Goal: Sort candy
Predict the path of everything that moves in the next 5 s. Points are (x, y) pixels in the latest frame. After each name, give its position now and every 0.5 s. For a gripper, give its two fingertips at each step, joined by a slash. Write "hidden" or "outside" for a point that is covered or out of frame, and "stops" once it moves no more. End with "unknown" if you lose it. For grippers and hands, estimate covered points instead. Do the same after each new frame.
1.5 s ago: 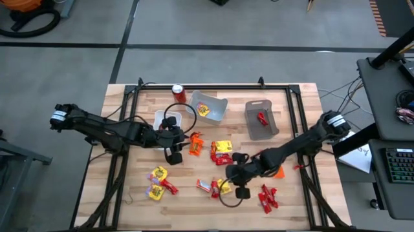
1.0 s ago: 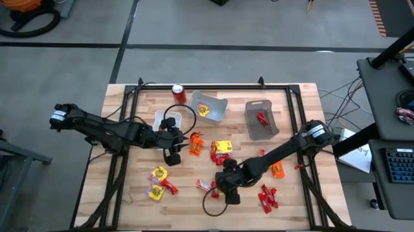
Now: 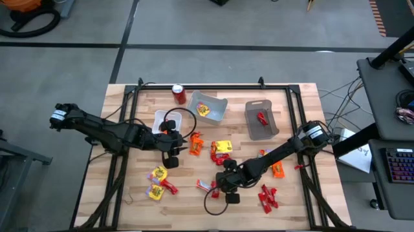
yellow candy packet: hidden hidden (221, 175) (217, 115) (216, 103) (212, 107) stops
robot's left gripper: (187, 143)/(187, 147) (187, 143)/(187, 147) (184, 143)/(185, 147) (180, 138)/(180, 142) (177, 136)/(178, 140) (177, 136)/(178, 140) (179, 138)/(180, 142) (186, 141)/(187, 145) (193, 144)/(193, 149) (194, 137)/(194, 141) (194, 134)/(195, 137)
robot's right gripper: (223, 187)/(222, 183) (221, 185)/(221, 185) (220, 170)/(220, 170) (215, 114)/(215, 114) (217, 104)/(217, 104) (216, 105)/(217, 104) (215, 106)/(218, 104) (217, 120)/(219, 116) (225, 133)/(226, 129) (225, 137)/(226, 133) (225, 137)/(226, 133)

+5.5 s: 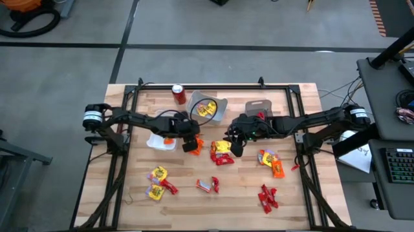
orange candy packet: (195, 136) (195, 136) (195, 136) (195, 137) (195, 138) (195, 138) (195, 138) (195, 138) (195, 137) (187, 134) (170, 127)
robot's left gripper: (192, 130)/(193, 133) (193, 132)/(193, 136) (192, 132)/(193, 135) (192, 133)/(193, 136) (194, 134)/(194, 134) (193, 134)/(193, 134) (195, 132)/(194, 138) (194, 129)/(193, 134) (192, 132)/(192, 132) (187, 132)/(187, 132) (168, 124)/(168, 124)

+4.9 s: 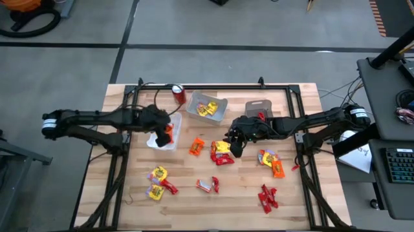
red candy bar: (274, 198) (274, 198) (274, 198) (274, 198) (274, 198) (274, 198) (274, 198) (275, 198) (276, 198) hidden (250, 139)
robot's left gripper: (167, 126)/(167, 126) (168, 123)/(169, 125) (180, 129)/(181, 132) (186, 129)/(187, 132) (187, 130)/(188, 133) (187, 130)/(188, 133) (188, 130)/(188, 133) (188, 130)/(188, 133) (188, 130)/(188, 133) (189, 129)/(190, 132) (191, 133)/(191, 136)
robot's right gripper: (223, 140)/(224, 136) (220, 146)/(222, 142) (240, 171)/(243, 169) (269, 167)/(273, 164) (256, 181)/(262, 177) (268, 198)/(275, 196) (272, 194)/(279, 192) (273, 192)/(277, 191) (277, 190)/(277, 190) (255, 162)/(255, 162) (247, 118)/(247, 118)

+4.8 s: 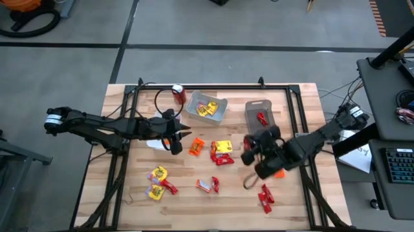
red candy bar: (247, 145) (256, 130) (264, 116) (264, 118) (263, 119) (263, 119) hidden hidden hidden hidden hidden
robot's left gripper: (190, 129)/(191, 132) (189, 138)/(189, 141) (188, 146)/(188, 149) (187, 148)/(188, 151) (181, 158)/(181, 161) (163, 184)/(162, 187) (163, 186)/(162, 189) (167, 184)/(166, 187) (166, 184)/(165, 187) (164, 185)/(163, 188) (167, 181)/(166, 184)
robot's right gripper: (246, 135)/(246, 135) (258, 101)/(258, 101) (265, 105)/(266, 105) (262, 107)/(266, 106) (252, 108)/(255, 106) (240, 114)/(242, 112) (239, 115)/(241, 113) stops

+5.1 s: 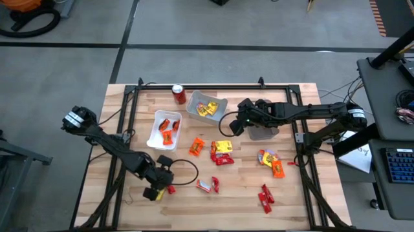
red candy bar: (169, 186) (172, 184) (175, 171) (179, 141) (183, 136) (185, 134) (188, 134) (199, 133) hidden hidden (262, 127)
robot's left gripper: (168, 181)/(166, 184) (169, 182)/(169, 182) (175, 172)/(175, 172) (178, 140)/(178, 140) (183, 136)/(183, 136) (183, 136)/(183, 136) (183, 136)/(184, 137) (182, 136)/(184, 141) (179, 147)/(180, 151) (179, 147)/(180, 152) (182, 146)/(183, 151)
robot's right gripper: (237, 117)/(239, 115) (237, 117)/(239, 115) (233, 124)/(235, 121) (208, 144)/(208, 138) (192, 136)/(195, 129) (188, 134)/(191, 129) (189, 134)/(189, 133) (210, 127)/(210, 126) (264, 116)/(265, 116) (261, 122)/(266, 118) (248, 118)/(254, 115)

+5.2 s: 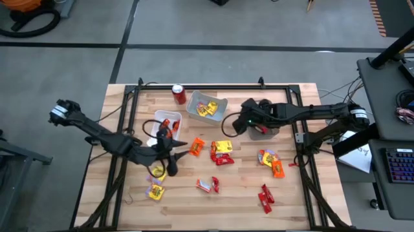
orange candy packet: (196, 147) (196, 147) (196, 147) hidden hidden hidden hidden hidden (166, 124) (169, 123) (170, 123)
robot's left gripper: (187, 144)/(189, 150) (193, 140)/(197, 148) (198, 140)/(202, 147) (198, 142)/(202, 148) (197, 143)/(201, 149) (198, 145)/(199, 147) (199, 143)/(200, 145) (182, 128)/(182, 130) (163, 122)/(164, 123) (166, 121)/(168, 122) (168, 120)/(172, 124)
robot's right gripper: (239, 116)/(245, 112) (235, 122)/(240, 117) stops

